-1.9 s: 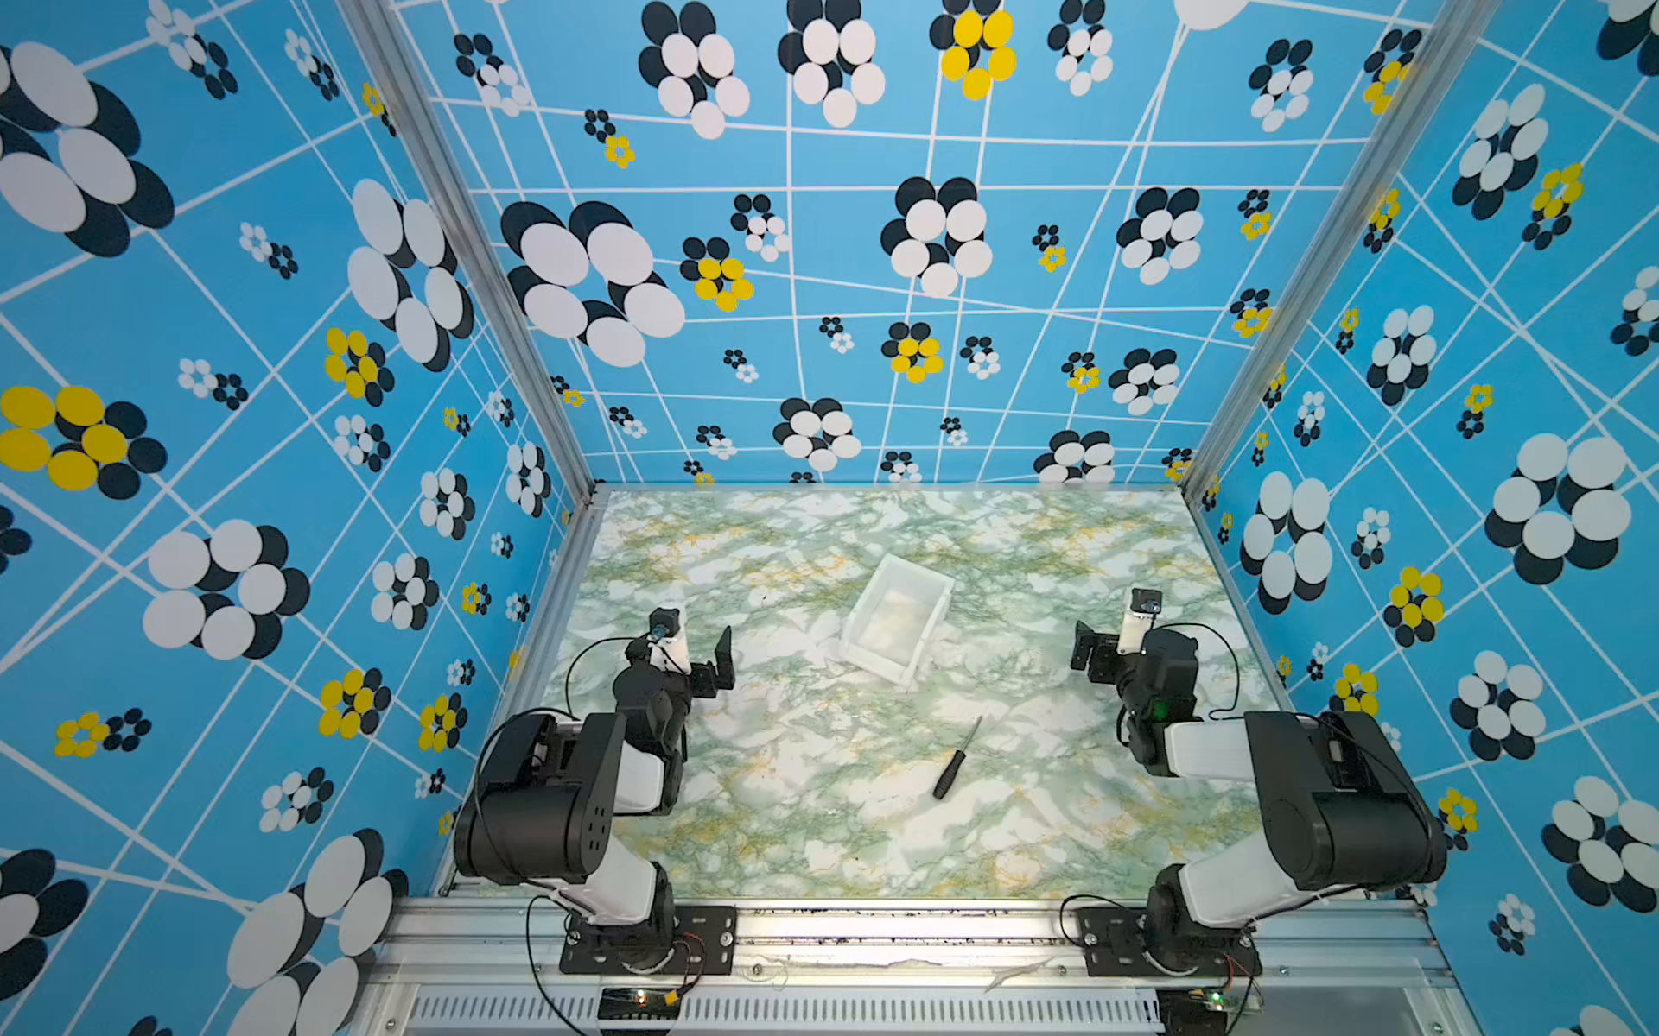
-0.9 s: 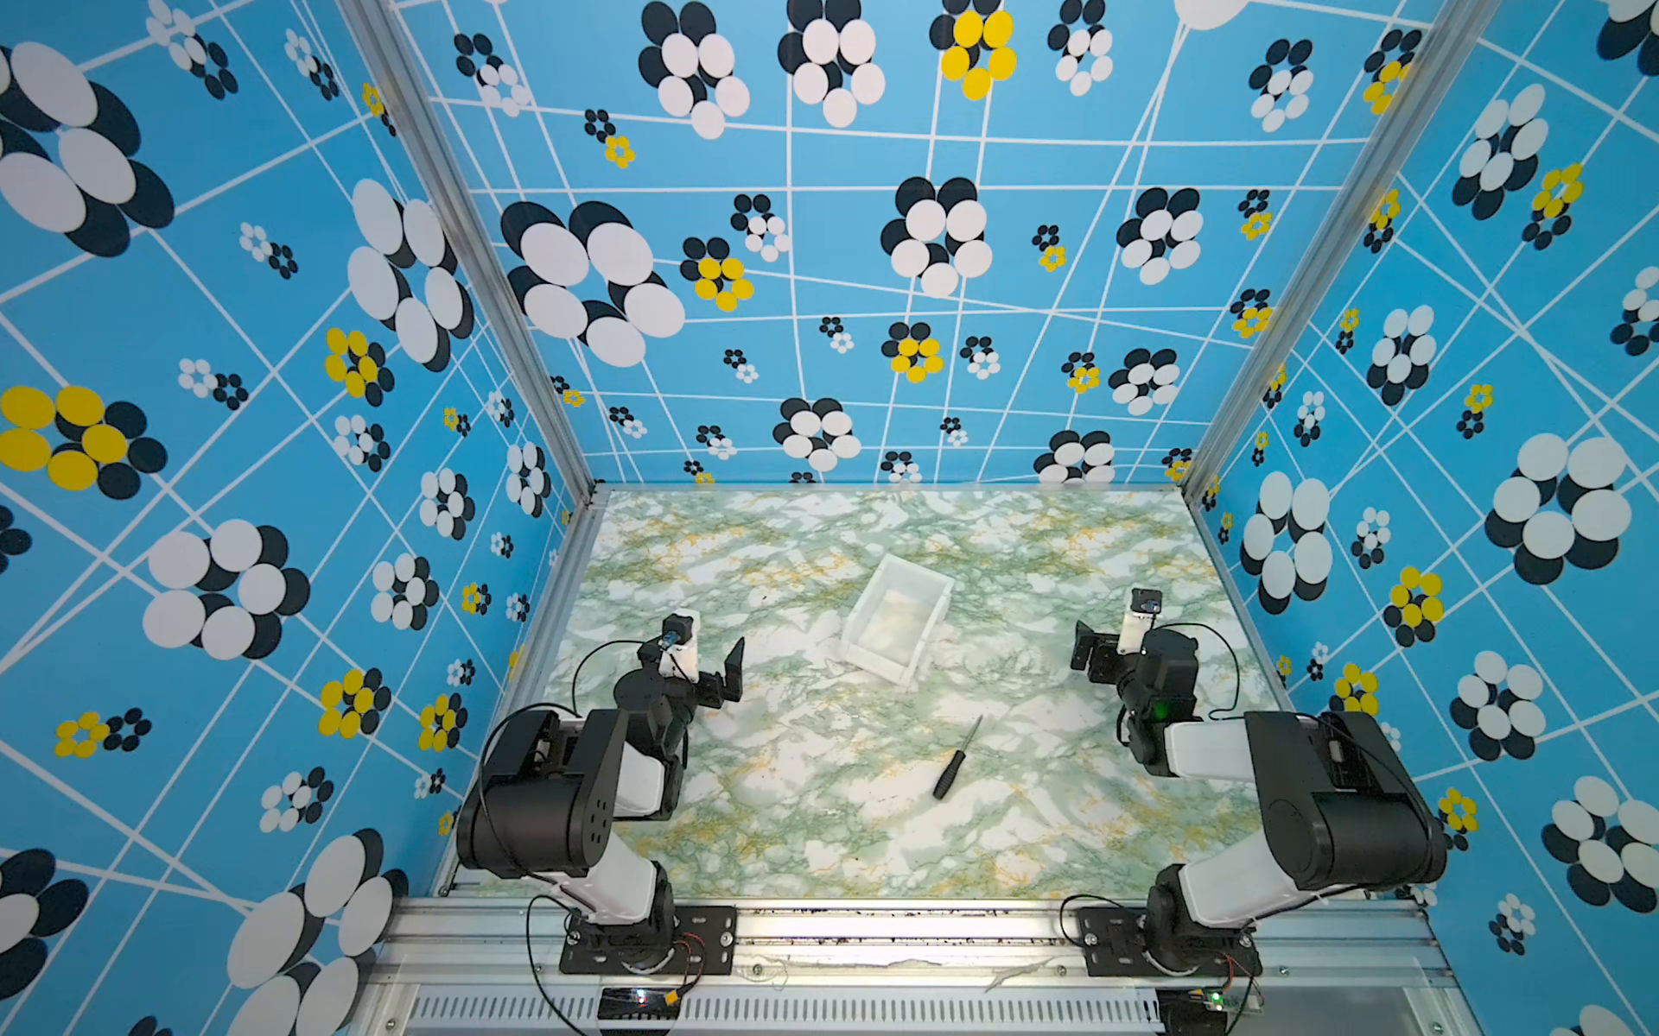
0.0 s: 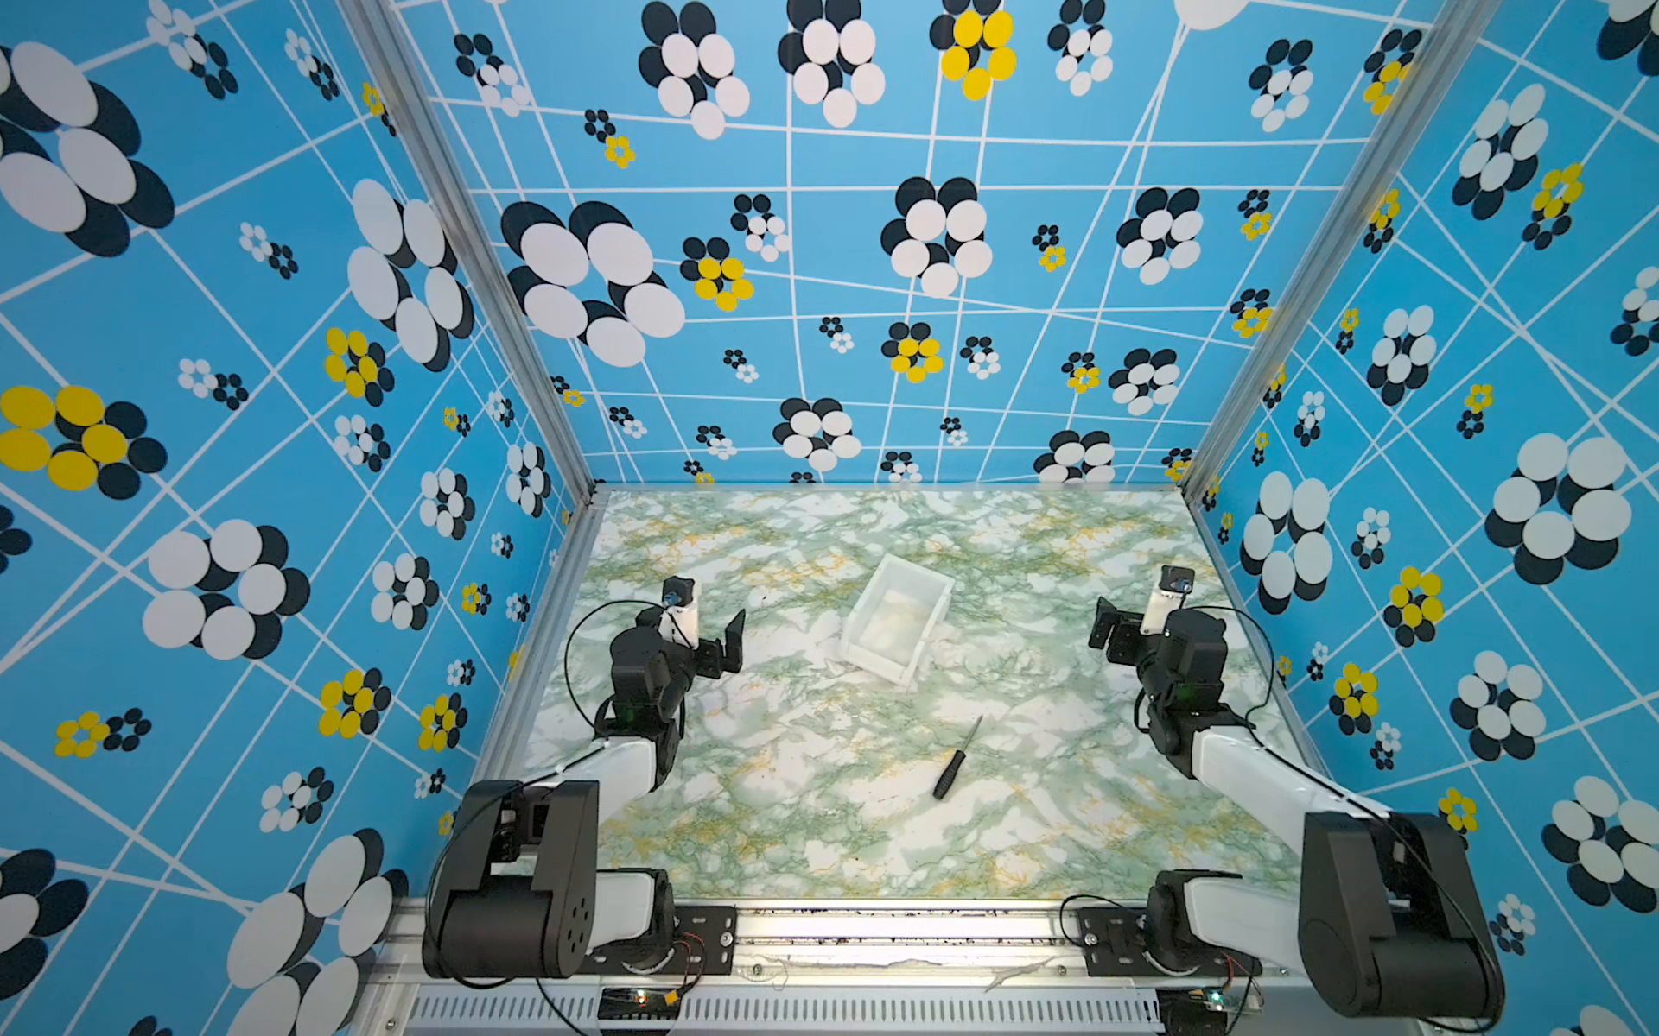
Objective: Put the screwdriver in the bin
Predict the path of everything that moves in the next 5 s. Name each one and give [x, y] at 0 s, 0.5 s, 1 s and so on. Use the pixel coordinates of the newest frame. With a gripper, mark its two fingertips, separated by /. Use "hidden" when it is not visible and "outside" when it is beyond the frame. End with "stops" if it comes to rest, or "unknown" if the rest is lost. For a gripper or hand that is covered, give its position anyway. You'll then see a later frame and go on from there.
black-handled screwdriver: [957, 761] [957, 761] [957, 761] [957, 761] [957, 761] [961, 764] [973, 769] hidden hidden [915, 614] [897, 604]
left gripper: [664, 598]/[744, 606] [658, 611]/[739, 616] [661, 620]/[741, 629] [669, 622]/[750, 634] [673, 622]/[754, 635] [678, 622]/[759, 637] [684, 622]/[764, 639] [698, 631]/[776, 655] [692, 632]/[770, 658] [679, 630]/[757, 651] [672, 629]/[750, 647]
right gripper: [1099, 596]/[1177, 609] [1091, 601]/[1156, 632] [996, 704]/[1063, 714] [936, 760]/[997, 764] [932, 778]/[981, 780] [949, 780]/[973, 780] [963, 784]/[983, 784] [969, 774]/[990, 774] [962, 718]/[981, 718] [923, 650]/[941, 650] [886, 617]/[904, 617]

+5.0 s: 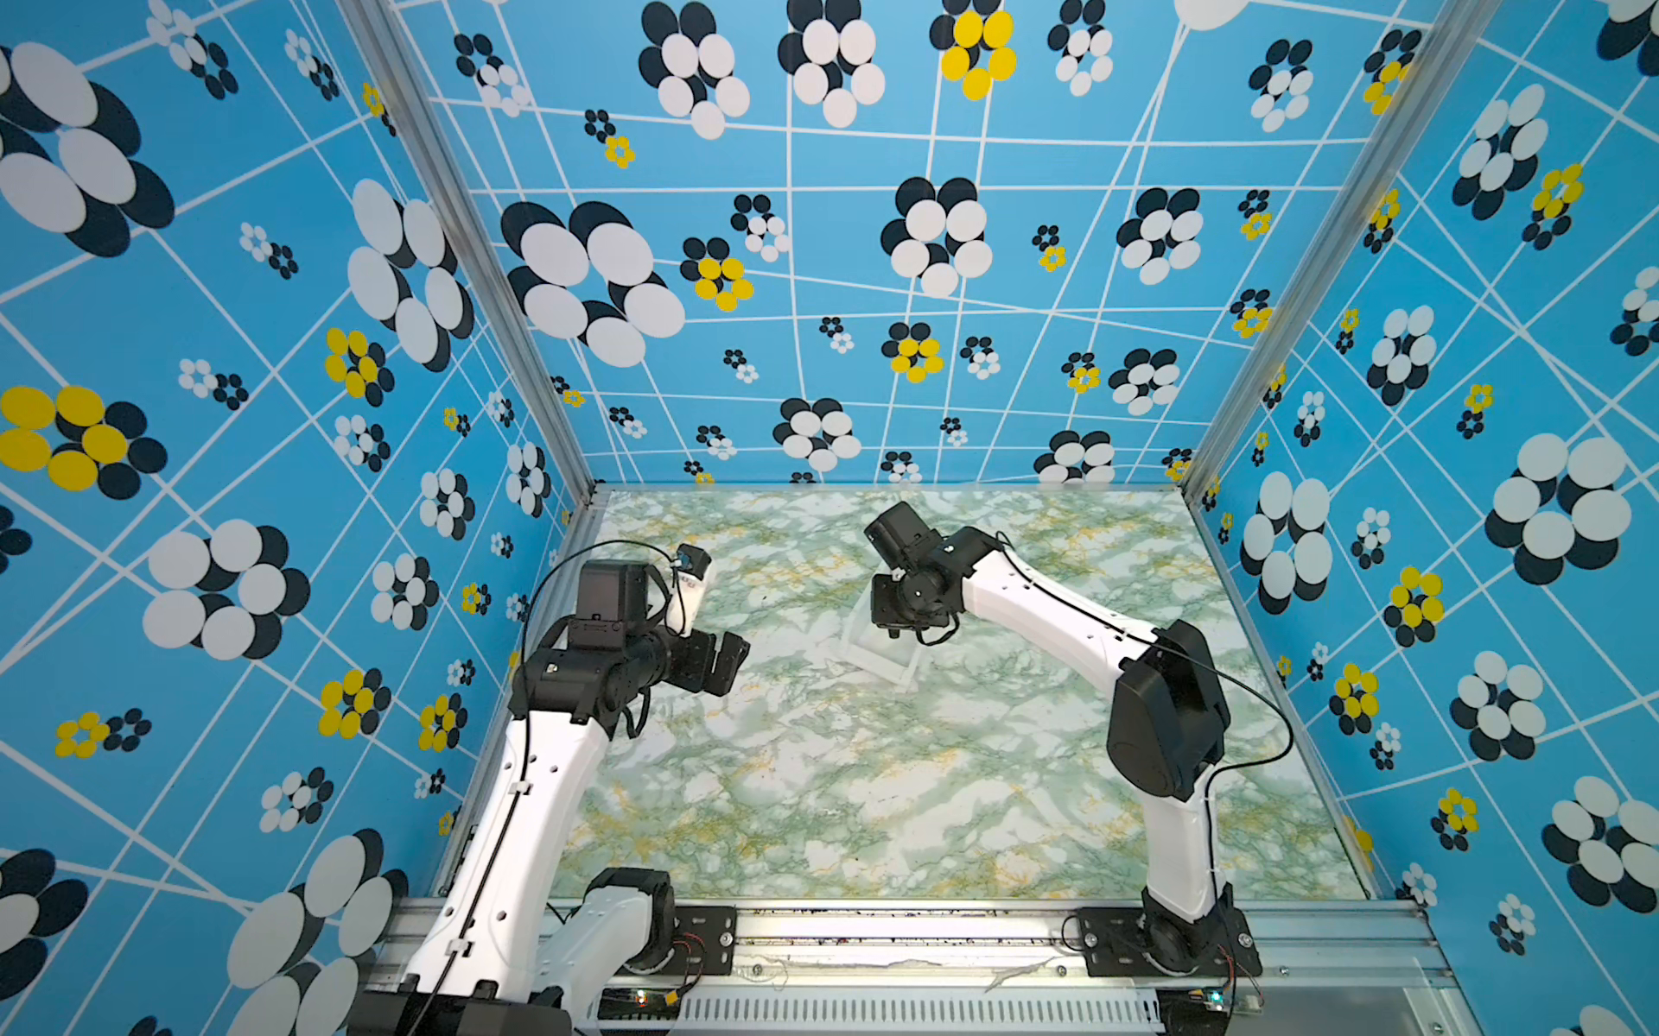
left gripper: [671, 629]/[749, 647] [674, 629]/[754, 645] [677, 632]/[757, 647] [677, 632]/[757, 647] [677, 632]/[757, 647] [669, 614]/[749, 619] [656, 593]/[736, 596] [648, 615]/[728, 613] stops
right gripper: [887, 616]/[905, 616] [884, 622]/[902, 622] [881, 635]/[900, 635] [873, 632]/[910, 637] [876, 585]/[941, 591] [962, 619]/[1040, 619] [1019, 619]/[1102, 622] [1056, 594]/[1136, 603] [1090, 582]/[1166, 595] [1106, 606]/[1181, 619] [1096, 627]/[1174, 637]

